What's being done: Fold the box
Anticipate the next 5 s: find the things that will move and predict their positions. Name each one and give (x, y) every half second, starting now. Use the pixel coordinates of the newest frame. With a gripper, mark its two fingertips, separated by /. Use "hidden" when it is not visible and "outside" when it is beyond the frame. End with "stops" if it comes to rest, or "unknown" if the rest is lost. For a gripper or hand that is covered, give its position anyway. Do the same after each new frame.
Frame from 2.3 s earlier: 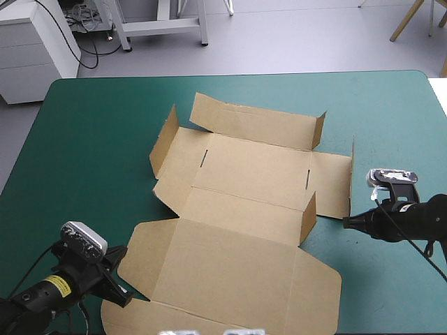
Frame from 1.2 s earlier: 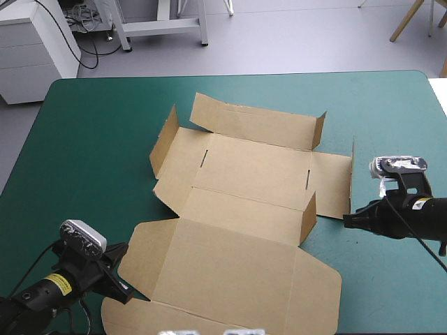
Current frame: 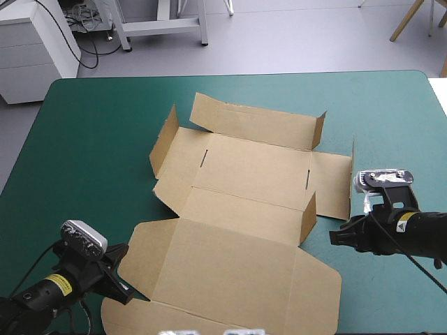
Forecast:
brown cardboard box: (238, 225) (238, 225) (238, 225) (239, 225) (241, 225) (242, 225) (237, 223) (231, 228) (232, 239) (235, 243) (235, 243)
left gripper: (115, 255)/(117, 283) (115, 255)/(117, 283) (115, 255)/(117, 283) (115, 255)/(117, 283) (115, 255)/(117, 283) (114, 254)/(116, 282) (112, 247)/(114, 277) (110, 242)/(112, 272) stops
right gripper: (343, 235)/(364, 235) (324, 225)/(347, 225) (305, 215)/(330, 215) (299, 209)/(320, 209) (303, 205)/(315, 205) (298, 197)/(304, 197) (264, 174)/(268, 172) (234, 159)/(235, 155) (231, 169)/(232, 164) (241, 166)/(244, 160) (292, 132)/(305, 123)

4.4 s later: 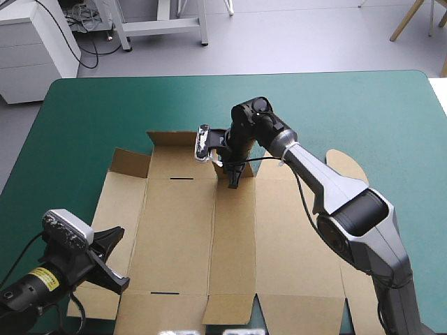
left gripper: (110, 242)/(112, 272) (110, 244)/(112, 273) (110, 245)/(112, 275) (110, 246)/(112, 275) (110, 246)/(112, 275) (110, 246)/(112, 275) (109, 245)/(112, 275) (100, 236)/(104, 266) (88, 236)/(93, 251) (76, 235)/(83, 237) (64, 235)/(73, 223)
right gripper: (231, 172)/(232, 167) (282, 138)/(293, 130) (333, 104)/(354, 93) (412, 136)/(433, 135) (407, 227)/(427, 229) (391, 257)/(411, 257) (379, 269)/(397, 267) (379, 269)/(397, 267) (378, 269)/(395, 265) (377, 269)/(393, 263) (376, 269)/(391, 261)

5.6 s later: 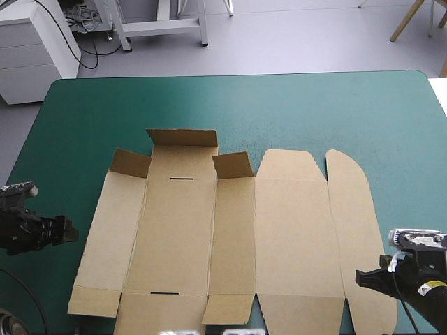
brown cardboard box: (235, 243) (235, 243) (235, 243) (237, 242) (233, 233) (230, 221) (259, 223) (278, 228) (273, 231) (268, 232) (270, 233)
left gripper: (73, 238)/(78, 234) (95, 257)/(107, 254) (111, 264)/(125, 263) (112, 265)/(119, 265) (110, 244)/(116, 244) (117, 201)/(122, 203) (159, 161)/(162, 166) (195, 145)/(196, 150) (213, 141)/(213, 146) (221, 143)/(221, 148) (223, 146)/(223, 151)

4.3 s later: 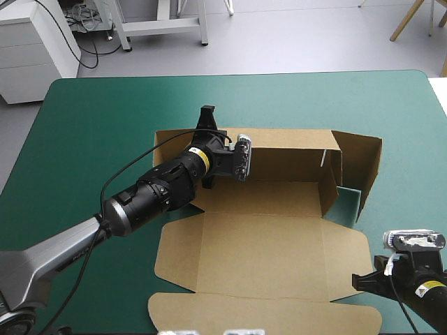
right gripper: (369, 273)/(379, 261) (369, 273)/(379, 261) (369, 273)/(379, 261) (368, 275)/(374, 260) (366, 277)/(367, 259) (368, 254)/(370, 235) (369, 198)/(372, 178) (370, 142)/(373, 121) (361, 136)/(364, 115) (356, 162)/(357, 141) (350, 187)/(350, 167)

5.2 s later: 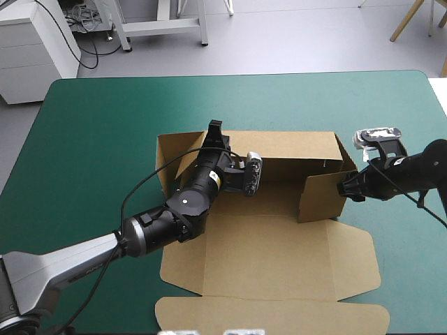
brown cardboard box: (268, 234) (268, 234) (269, 234) (274, 232) (276, 232) (274, 232) (273, 232) (272, 230) (267, 224) (266, 213) (265, 218)
left gripper: (223, 147)/(223, 151) (223, 147)/(223, 151) (223, 147)/(223, 151) (223, 146)/(223, 151) (222, 139)/(221, 156) (228, 127)/(224, 167) (238, 127)/(234, 171) (241, 129)/(242, 167) (218, 116)/(230, 137) (166, 99)/(175, 109) (115, 124)/(122, 130)
right gripper: (349, 196)/(348, 175) (335, 193)/(333, 174) (329, 189)/(327, 171) (327, 182)/(330, 166) (323, 177)/(328, 164) (323, 176)/(329, 165) (325, 174)/(331, 168) (328, 169)/(335, 167) (327, 151)/(334, 151) (319, 129)/(328, 129) (314, 133)/(328, 131)

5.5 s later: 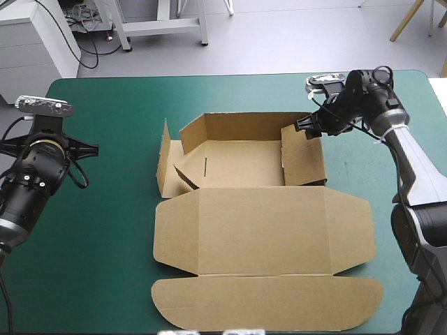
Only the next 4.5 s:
brown cardboard box: (264, 223) (264, 223) (264, 222) (264, 222) (269, 222) (280, 219) (294, 199) (285, 200) (274, 208) (263, 218)
left gripper: (60, 150)/(64, 152) (61, 161)/(65, 163) (65, 167)/(69, 169) (71, 170)/(75, 172) (78, 172)/(82, 174) (83, 173)/(88, 175) (87, 171)/(91, 173) (115, 164)/(119, 166) (145, 157)/(148, 159) (160, 158)/(163, 160)
right gripper: (309, 136)/(328, 133) (310, 135)/(331, 132) (309, 144)/(330, 141) (307, 158)/(326, 154) (311, 159)/(323, 156) (320, 153)/(328, 151) (348, 130)/(357, 129) (344, 130)/(352, 129) (331, 139)/(339, 138) (307, 151)/(316, 149)

